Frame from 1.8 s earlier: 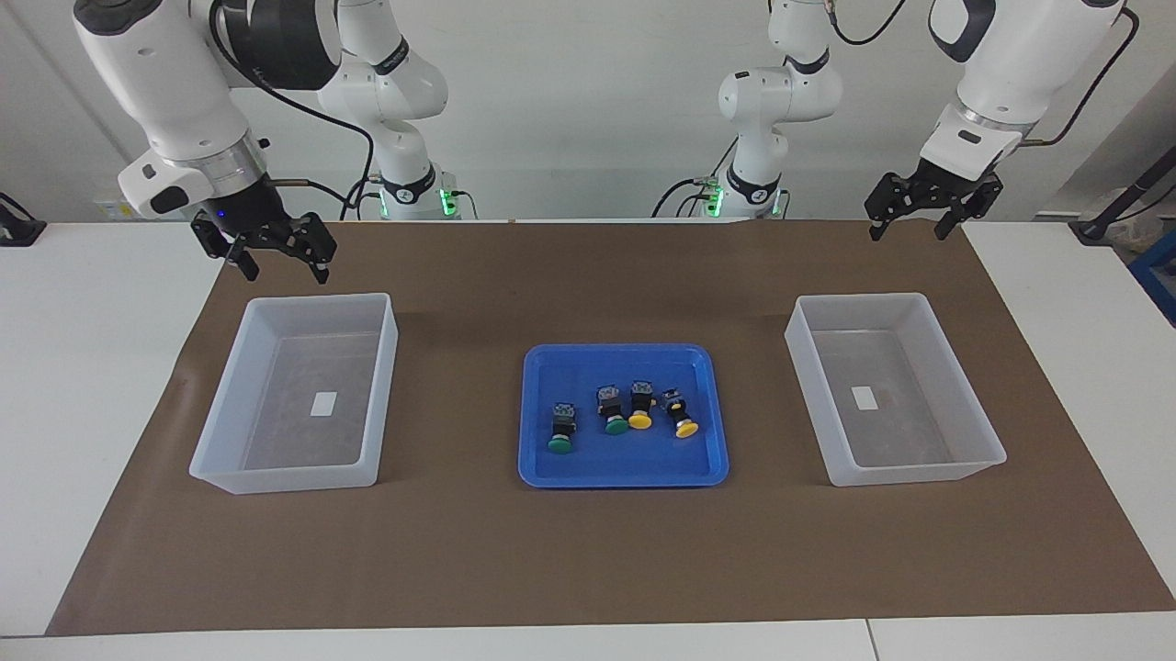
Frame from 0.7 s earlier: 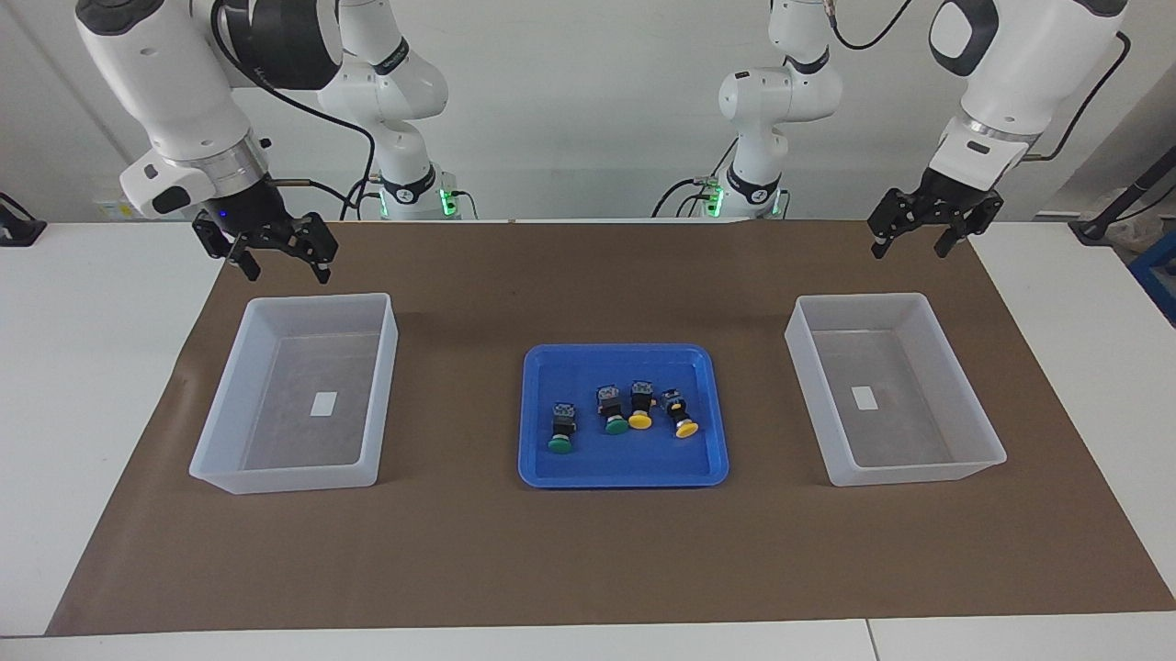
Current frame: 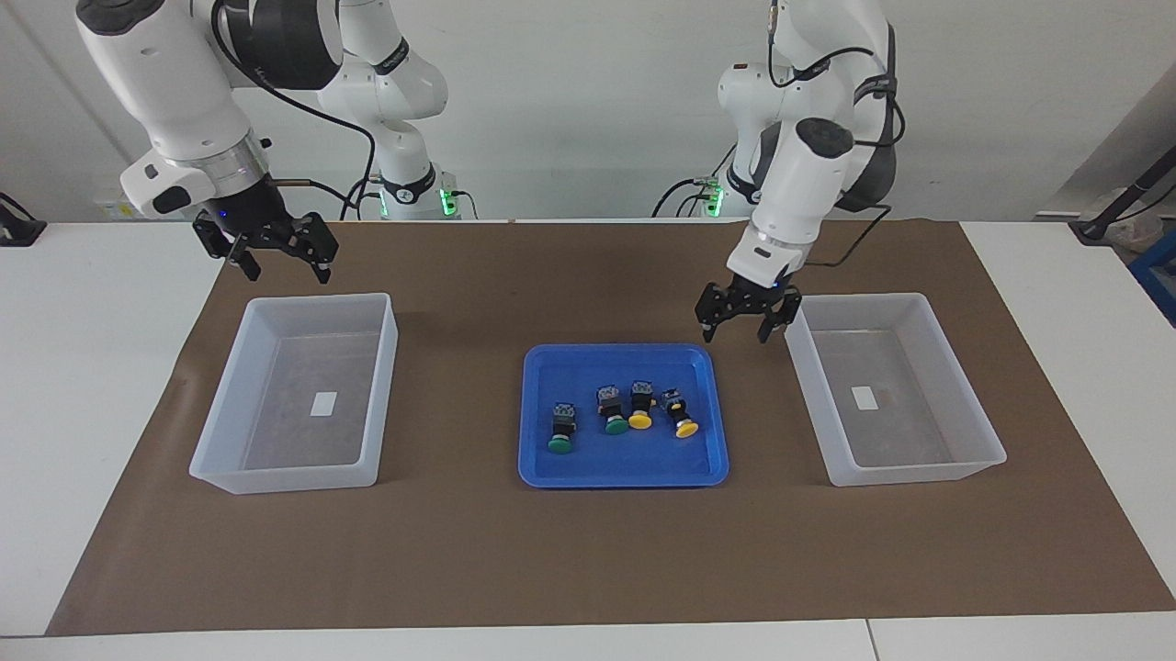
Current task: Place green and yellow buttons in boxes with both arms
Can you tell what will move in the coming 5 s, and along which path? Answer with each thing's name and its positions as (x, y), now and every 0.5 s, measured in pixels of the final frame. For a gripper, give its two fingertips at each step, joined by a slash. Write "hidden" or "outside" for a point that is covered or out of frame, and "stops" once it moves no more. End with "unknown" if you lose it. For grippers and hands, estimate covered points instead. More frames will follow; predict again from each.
yellow push button: (680, 413) (680, 413) (680, 413) (681, 414) (698, 414) (744, 408) (825, 388) (845, 393) (861, 399) (852, 409) (849, 411)
robot's left gripper: (705, 344)/(755, 345) (650, 410)/(695, 407) (654, 419)/(696, 413) (670, 424)/(685, 421) (675, 426)/(690, 422) (732, 416)/(747, 409) (824, 392)/(840, 388) (876, 390)/(892, 389) (851, 407)/(867, 406) (844, 410)/(867, 409) (861, 395)/(891, 395)
robot's right gripper: (258, 276)/(323, 279) (258, 276)/(323, 279) (258, 276)/(323, 279) (258, 276)/(323, 279) (257, 276)/(322, 279) (287, 283)/(353, 286) (339, 326)/(402, 332) (426, 379)/(485, 385) (502, 405)/(557, 412) (538, 421)/(591, 427) (536, 423)/(586, 430)

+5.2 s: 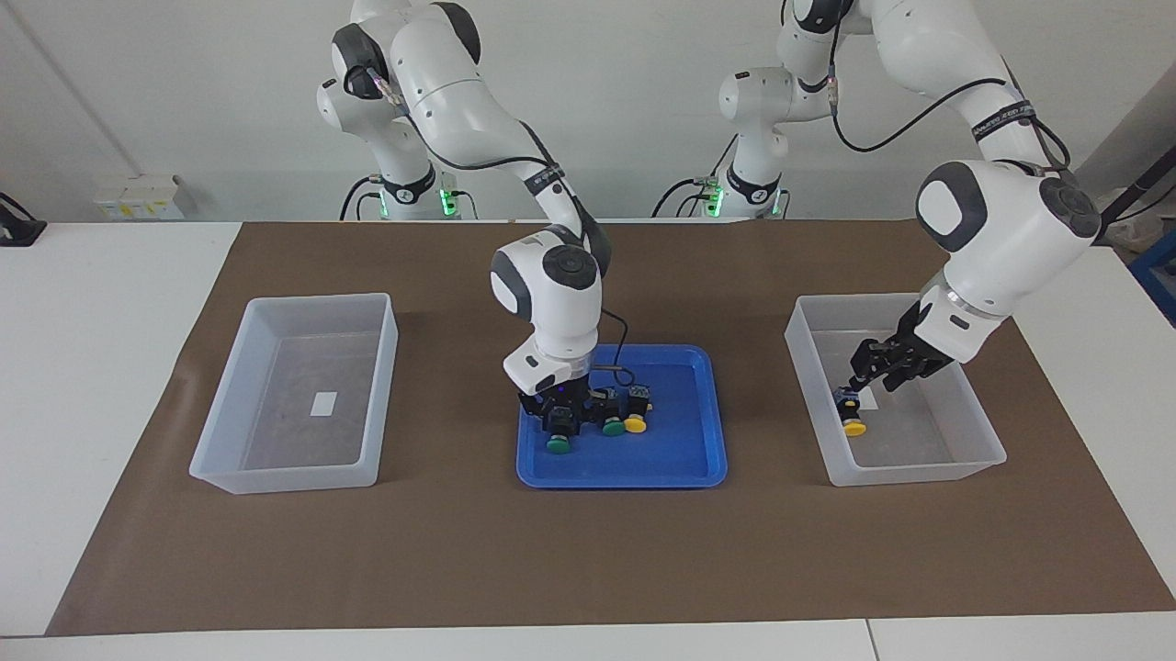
green push button: (560, 428) (555, 418) (462, 407) (358, 400) (299, 406) (297, 409) (291, 419) stops
yellow push button: (638, 408) (638, 408) (638, 408) (638, 408) (638, 408) (638, 408) (638, 408) (641, 410) (659, 414) (725, 420) (848, 397)
robot's left gripper: (857, 388)/(888, 387) (754, 408)/(784, 403) (700, 423)/(729, 419) (634, 410)/(664, 409) (627, 394)/(657, 396) (627, 394)/(656, 397) (626, 404)/(653, 407) (631, 406)/(652, 408) (646, 409)/(668, 410) (705, 417)/(727, 416) (840, 386)/(859, 381)
robot's right gripper: (545, 427)/(577, 431) (548, 419)/(571, 422) (458, 402)/(483, 408) (350, 394)/(376, 399) (297, 404)/(322, 406) (295, 406)/(318, 408) (287, 418)/(310, 420) (269, 422)/(310, 426) (284, 410)/(343, 414) (398, 404)/(458, 404) (511, 416)/(566, 409)

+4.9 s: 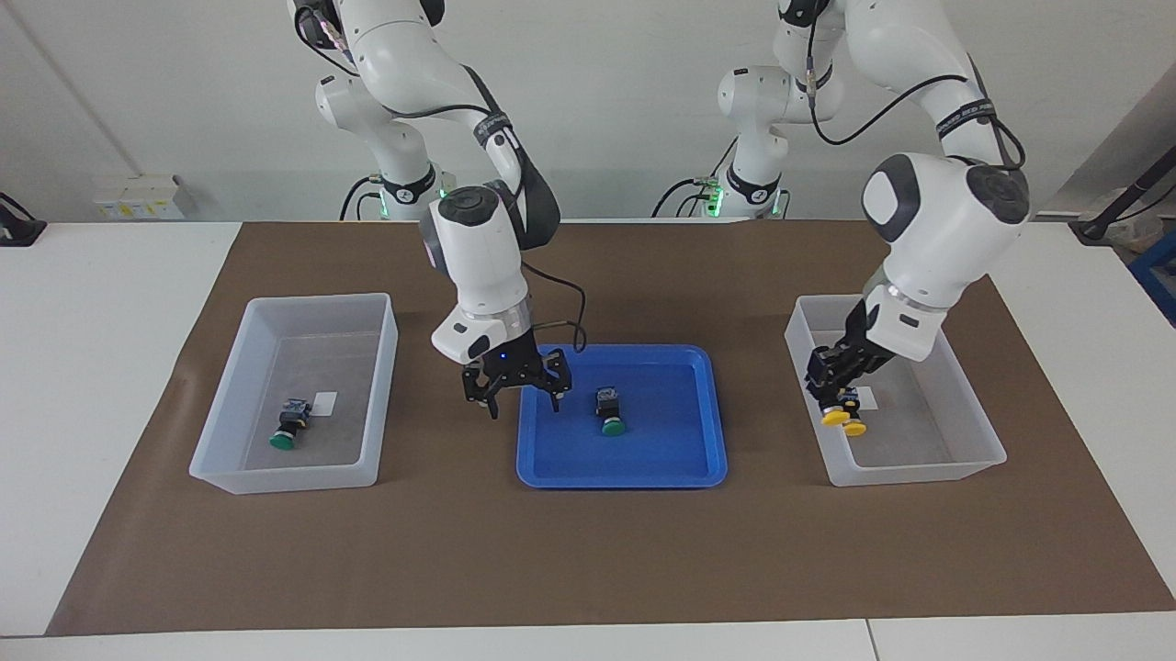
green push button: (610, 411) (610, 411) (610, 411) (580, 416) (483, 400) (353, 396) (316, 400) (325, 407) stops
yellow push button: (831, 400) (906, 387) (915, 394) (897, 402) (888, 408) stops
robot's left gripper: (815, 393)/(835, 388) (906, 377)/(925, 374) (905, 390)/(923, 387) (885, 400)/(903, 396) (878, 401)/(906, 396) (906, 349)/(940, 347) (926, 246)/(966, 245) (893, 209)/(939, 210) (847, 241)/(891, 241) (831, 250)/(874, 247) (829, 247)/(885, 242)
robot's right gripper: (496, 415)/(552, 409) (572, 410)/(623, 402) (583, 411)/(627, 403) (579, 417)/(601, 413) (474, 387)/(498, 388) (329, 387)/(354, 388) (308, 394)/(332, 394) (314, 402)/(337, 401) (298, 400)/(347, 399) (272, 362)/(330, 365) (242, 292)/(307, 297)

